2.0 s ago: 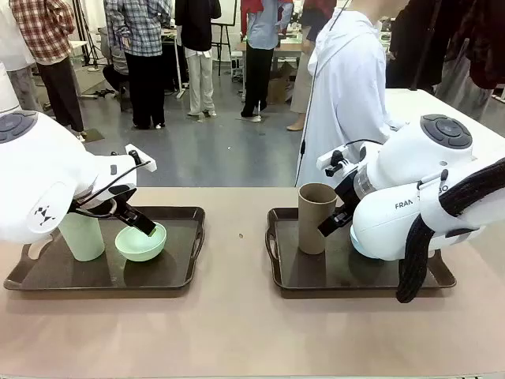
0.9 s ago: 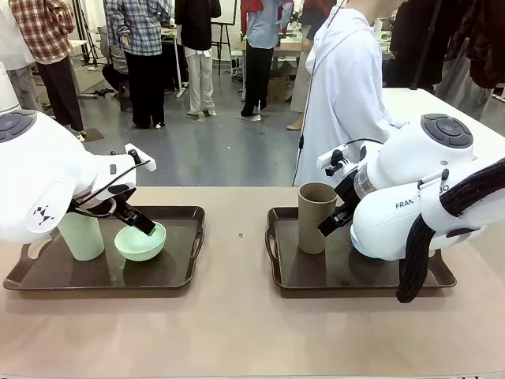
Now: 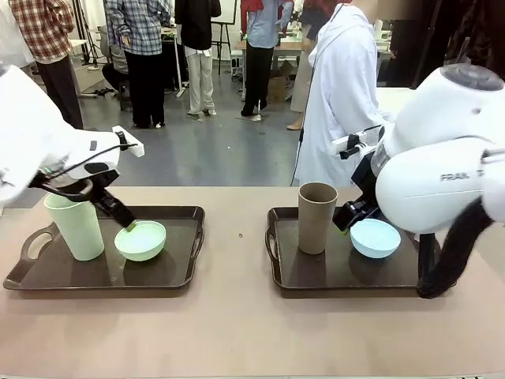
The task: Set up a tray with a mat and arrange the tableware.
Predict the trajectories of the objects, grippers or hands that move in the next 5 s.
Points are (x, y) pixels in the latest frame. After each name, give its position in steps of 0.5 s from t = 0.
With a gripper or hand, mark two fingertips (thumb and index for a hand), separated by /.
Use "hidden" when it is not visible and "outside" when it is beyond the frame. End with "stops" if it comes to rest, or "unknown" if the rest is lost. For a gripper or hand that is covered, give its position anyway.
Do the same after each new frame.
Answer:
teal cloth mat: hidden hidden hidden (383, 129) (335, 132) (266, 135) (234, 139) (219, 144) (177, 138) (148, 143) (140, 151)
hand on the left: outside outside outside (370, 125)/(367, 130) (316, 125)/(313, 130) (245, 123)/(241, 127) (221, 125)/(217, 127) (208, 126)/(205, 130) (166, 122)/(164, 126) (133, 130)/(131, 133) (122, 137)/(118, 141)
hand on the right: outside outside outside (378, 114)/(388, 117) (341, 119)/(347, 123) (290, 124)/(291, 131) (258, 136)/(256, 142) (231, 146)/(232, 154) (186, 140)/(185, 145) (170, 140)/(170, 145) (167, 145)/(168, 151)
robot's left gripper: (129, 229)/(103, 209) (81, 247)/(56, 223) (91, 244)/(66, 223) (52, 204)/(40, 204) (0, 178)/outside outside outside stops
robot's right gripper: (372, 216)/(341, 232) (404, 242)/(362, 259) (405, 237)/(364, 252) (468, 218)/(430, 207) outside outside outside stops

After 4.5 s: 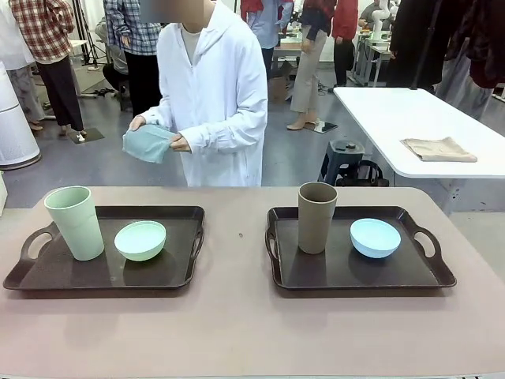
teal cloth mat: (148, 143) (140, 151) (133, 159) (125, 167) (122, 170) (118, 173) (127, 168) (135, 164) (139, 159) (140, 156) (144, 158)
hand on the left: (133, 130)/(131, 133) (122, 137)/(118, 141) (111, 145)/(104, 150) (99, 152)/(91, 158) (95, 156)/(87, 161) (91, 160)/(83, 165) (100, 154)/(92, 158) (109, 147)/(101, 151) (117, 134)/(108, 138) (122, 128)/(112, 130) (132, 126)/(124, 129)
hand on the right: (170, 140)/(170, 145) (167, 145)/(168, 151) (163, 150)/(166, 156) (159, 156)/(165, 161) (156, 157)/(161, 163) (152, 159)/(158, 165) (160, 156)/(165, 163) (168, 153)/(172, 161) (171, 158)/(174, 166) (170, 162)/(172, 171) (164, 153)/(164, 163)
robot's left gripper: outside outside outside outside outside outside outside outside outside (18, 200)/(21, 178) (41, 199)/(44, 176)
robot's right gripper: outside outside outside outside outside outside outside outside (475, 217)/(441, 190) (377, 197)/(332, 181) (369, 199)/(325, 184)

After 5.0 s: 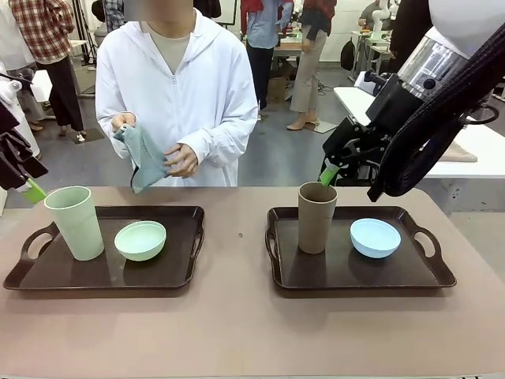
teal cloth mat: (144, 158) (147, 158) (149, 159) (152, 160) (156, 161) (157, 161) (159, 159) (160, 158) hidden (153, 152) (140, 134)
hand on the left: (132, 126)/(124, 129) (141, 124)/(135, 129) (150, 123)/(146, 130) (157, 123)/(155, 130) (155, 124)/(151, 131) (151, 123)/(144, 130) (149, 121)/(143, 129) (149, 122)/(145, 131) outside (131, 114)/(128, 122) (111, 91)/(110, 99)
hand on the right: (164, 153)/(164, 163) (164, 144)/(165, 153) (163, 134)/(166, 143) (163, 126)/(166, 135) (165, 127)/(163, 135) (167, 127)/(164, 134) (167, 126)/(166, 133) outside outside outside outside
robot's left gripper: (41, 199)/(44, 176) (37, 193)/(46, 172) (47, 180)/(66, 157) (61, 186)/(80, 164) (55, 186)/(73, 164) (43, 191)/(65, 171) (22, 188)/(46, 169) (7, 202)/(32, 182) (29, 219)/(48, 197) (30, 219)/(49, 198) (43, 221)/(56, 201)
robot's right gripper: (369, 199)/(325, 184) (358, 205)/(312, 197) (290, 200)/(247, 198) (246, 199)/(205, 198) (250, 196)/(209, 195) (237, 205)/(197, 208) (209, 209)/(170, 212) (190, 220)/(150, 223) (186, 224)/(147, 227) (186, 224)/(146, 227) (182, 225)/(144, 225)

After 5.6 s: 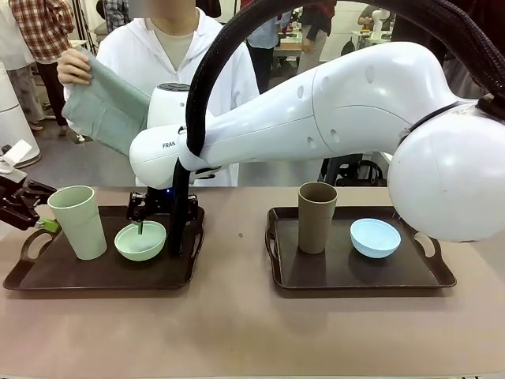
light green cup: (79, 222) (84, 221) (85, 220) (85, 221) (84, 222) (88, 223) (99, 223) (109, 223) (111, 224) (108, 224) (104, 228)
teal cloth mat: (122, 112) (130, 117) (148, 129) (160, 139) (161, 144) (161, 147) (160, 149) (157, 150) (156, 150) stops
hand on the left: (85, 55)/(89, 62) (119, 62)/(123, 70) (143, 90)/(144, 96) (143, 100)/(138, 104) (149, 105)/(144, 112) (150, 108)/(145, 115) (147, 109)/(139, 115) (141, 109)/(131, 113) (137, 108)/(126, 111) (134, 109)/(123, 111) (128, 107)/(116, 110)
robot's left gripper: (57, 229)/(71, 209) (70, 235)/(84, 216) (75, 240)/(92, 220) (79, 240)/(96, 220) (82, 239)/(90, 230) (75, 237)/(81, 230) (80, 238)/(88, 230) (85, 235)/(98, 222) (93, 240)/(112, 221) (101, 237)/(120, 218) (106, 236)/(123, 217)
robot's right gripper: (179, 232)/(141, 231) (180, 233)/(142, 233) (180, 234)/(142, 234) (175, 238)/(146, 237) (167, 243)/(158, 243) (164, 243)/(161, 243) (166, 243)/(164, 243) (172, 241)/(170, 241) (167, 243)/(165, 243) stops

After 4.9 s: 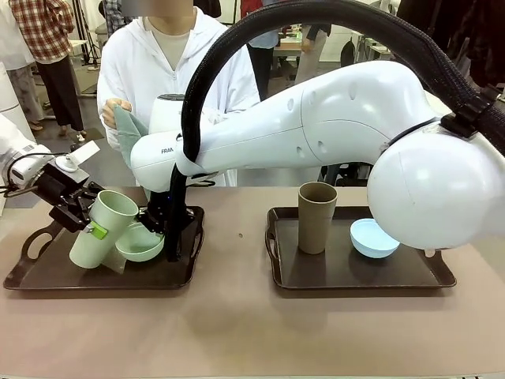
light green cup: (103, 228) (105, 227) (105, 227) (105, 227) (105, 227) (105, 227) (103, 231) (102, 234) (99, 231) (81, 212) (60, 177)
light green bowl: (140, 242) (140, 242) (140, 242) (140, 242) (140, 242) (140, 242) (140, 242) (140, 242) (140, 242) (143, 232) (139, 205)
teal cloth mat: (154, 148) (152, 146) (150, 142) (149, 142) (148, 142) (147, 142) (144, 142) (143, 135) (144, 127) (147, 111) (147, 106)
hand on the left: (129, 107)/(118, 110) (125, 107)/(111, 109) (110, 106)/(96, 107) (107, 106)/(93, 108) (103, 107)/(90, 108) (94, 106)/(79, 107) (80, 99)/(67, 103) (63, 85)/(70, 98) (60, 64)/(69, 78) (58, 43)/(64, 54) (56, 36)/(61, 46)
hand on the right: outside (196, 111)/(196, 118) (201, 111)/(200, 118) (202, 111)/(202, 118) (203, 111)/(204, 118) (207, 113)/(208, 120) (215, 111)/(215, 118) (220, 103)/(215, 111) (220, 79)/(216, 87) (229, 54)/(223, 61) (232, 52)/(227, 59)
robot's left gripper: (105, 236)/(122, 218) (107, 235)/(124, 217) (107, 235)/(123, 217) (107, 235)/(123, 217) (107, 235)/(123, 217) (107, 235)/(123, 217) (105, 238)/(122, 220) (109, 241)/(121, 230) (112, 235)/(115, 231) (75, 215)/(99, 199) (61, 187)/(86, 168)
robot's right gripper: (165, 244)/(163, 244) (165, 243)/(163, 243) (165, 243)/(163, 243) (165, 243)/(163, 243) (165, 243)/(163, 243) (165, 243)/(163, 243) (165, 243)/(163, 243) (165, 243)/(163, 243) (165, 243)/(163, 243) (171, 233)/(169, 233) (165, 209)/(163, 209)

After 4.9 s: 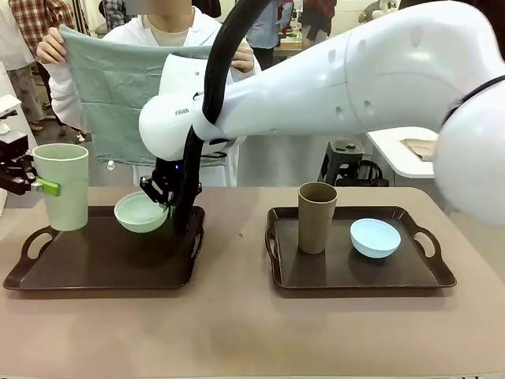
light green cup: (63, 186) (50, 138) (35, 110) (38, 116) stops
light green bowl: (142, 212) (126, 177) (122, 161) stops
teal cloth mat: (148, 101) (141, 125) (133, 149) (119, 184) (101, 212) (102, 244) (100, 256) (100, 256) (100, 256) (103, 261) (103, 260)
hand on the left: (58, 31)/(63, 41) (47, 57)/(53, 68) outside (14, 144)/(20, 158) (8, 196)/(9, 208) (8, 250)/(1, 257) (19, 238)/(8, 248) (52, 211)/(46, 218) (58, 202)/(68, 205) (61, 201)/(74, 203) (70, 203)/(84, 199)
hand on the right: (236, 47)/(230, 54) (214, 72)/(216, 78) (207, 106)/(206, 113) (198, 161)/(197, 169) (196, 203)/(188, 214) (186, 246)/(180, 256) (186, 230)/(192, 240) (174, 238)/(182, 245) (167, 272)/(168, 297) (179, 259)/(196, 283) (196, 202)/(205, 212)
robot's left gripper: (60, 192)/(86, 173) (53, 153)/(78, 130) (30, 120)/(57, 93) (34, 125)/(61, 99) stops
robot's right gripper: (167, 215)/(166, 215) (157, 182)/(155, 182) (159, 165)/(156, 164) stops

